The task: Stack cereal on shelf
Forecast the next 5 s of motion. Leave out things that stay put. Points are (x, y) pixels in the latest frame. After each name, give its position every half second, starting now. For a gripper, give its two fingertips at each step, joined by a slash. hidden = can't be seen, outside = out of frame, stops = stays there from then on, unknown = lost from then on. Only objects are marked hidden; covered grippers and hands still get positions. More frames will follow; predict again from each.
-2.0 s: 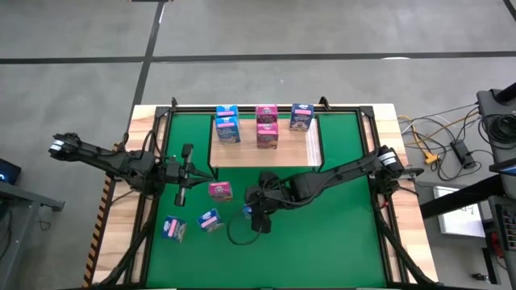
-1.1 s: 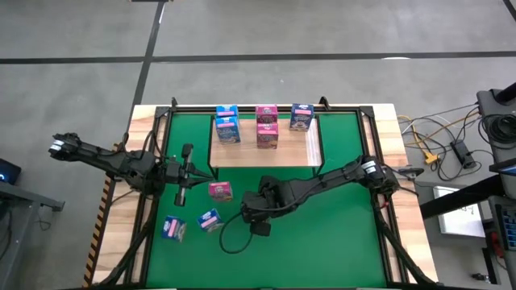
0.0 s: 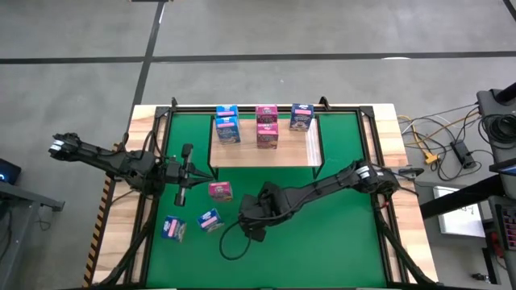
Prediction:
light blue cereal box: hidden hidden hidden (253, 199) (248, 169) (243, 152) (242, 148) (247, 145) stops
robot's right gripper: (252, 218)/(258, 204) (255, 215)/(258, 206) (259, 218)/(260, 210) (255, 205)/(256, 197) (252, 173)/(252, 164) (249, 155)/(249, 147) (243, 151)/(244, 139) (241, 150)/(242, 137) (250, 144)/(251, 132) (266, 155)/(266, 153) (262, 170)/(262, 170)

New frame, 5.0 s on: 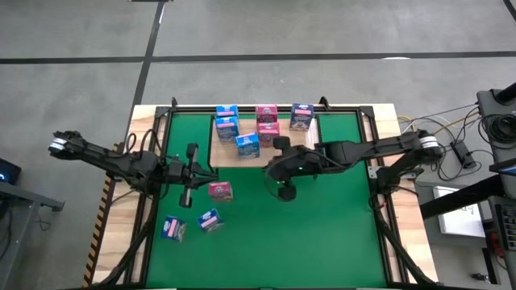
robot's left gripper: (219, 177)/(219, 177) (229, 179)/(229, 179) (244, 160)/(245, 162) (246, 139)/(250, 151) (246, 131)/(251, 145) (247, 130)/(251, 144) (247, 131)/(252, 144) (246, 128)/(252, 144) (249, 132)/(253, 149) (247, 136)/(251, 148) (243, 139)/(245, 148)
robot's right gripper: (262, 170)/(262, 170) (274, 171)/(274, 171) (293, 171)/(293, 171) stops

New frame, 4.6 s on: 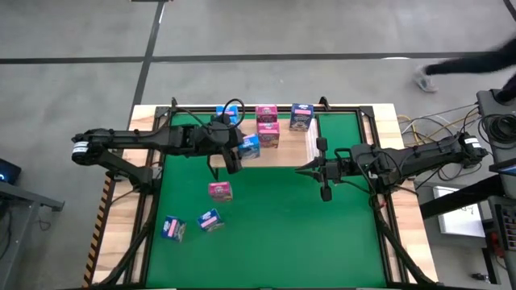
light blue cereal box: (248, 147) (240, 149) (231, 150) stops
robot's left gripper: (247, 137)/(250, 148) (238, 140)/(240, 149) (229, 142)/(230, 152) (230, 142)/(231, 153) (227, 136)/(229, 150) (223, 136)/(225, 150) (229, 163)/(229, 167) (230, 157)/(231, 159) (229, 155)/(230, 157) (232, 158)/(233, 160) (236, 146)/(237, 148)

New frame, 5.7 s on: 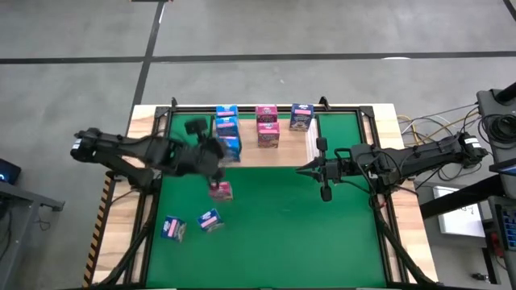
robot's left gripper: (227, 138)/(228, 141) (215, 196)/(215, 199) (213, 186)/(214, 189) (213, 185)/(214, 187) (211, 179)/(212, 181) (207, 176)/(208, 178) (204, 173)/(204, 175) stops
robot's right gripper: (295, 171)/(295, 171) (294, 170)/(294, 170) (295, 176)/(294, 175) (294, 176)/(294, 176) (277, 180)/(277, 179) (252, 183)/(252, 183) (234, 189)/(234, 189) (226, 187)/(226, 187) (221, 191)/(221, 191) (222, 186)/(222, 186) (224, 189)/(224, 189)

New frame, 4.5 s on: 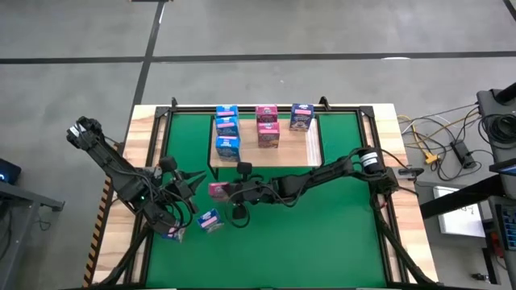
pink cereal box: (220, 192) (221, 194) (220, 193) (220, 192) (221, 192) (220, 193) (221, 194) (229, 195) (249, 185) (264, 162) (267, 153)
robot's right gripper: (222, 186)/(222, 186) (224, 189)/(224, 189) (217, 193)/(217, 193) (218, 192)/(219, 181) (220, 197)/(220, 181) (221, 197)/(221, 182) (221, 195)/(221, 186) (226, 195)/(226, 186) (249, 187)/(249, 177) (266, 161)/(267, 152) (266, 151)/(268, 142)

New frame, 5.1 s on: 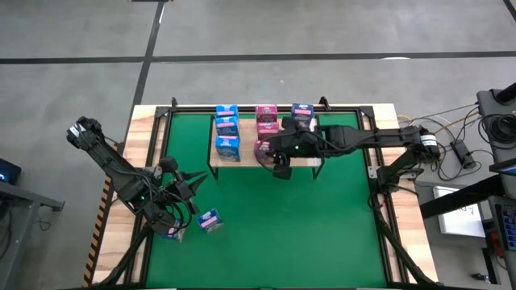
robot's right gripper: (266, 153)/(267, 143) (265, 153)/(267, 143) (265, 155)/(268, 141) (266, 151)/(269, 138) (252, 145)/(254, 136) (253, 145)/(254, 144) (254, 146)/(254, 145) (284, 155)/(284, 154) (281, 146)/(281, 145) (282, 137)/(283, 136) (282, 160)/(282, 159)

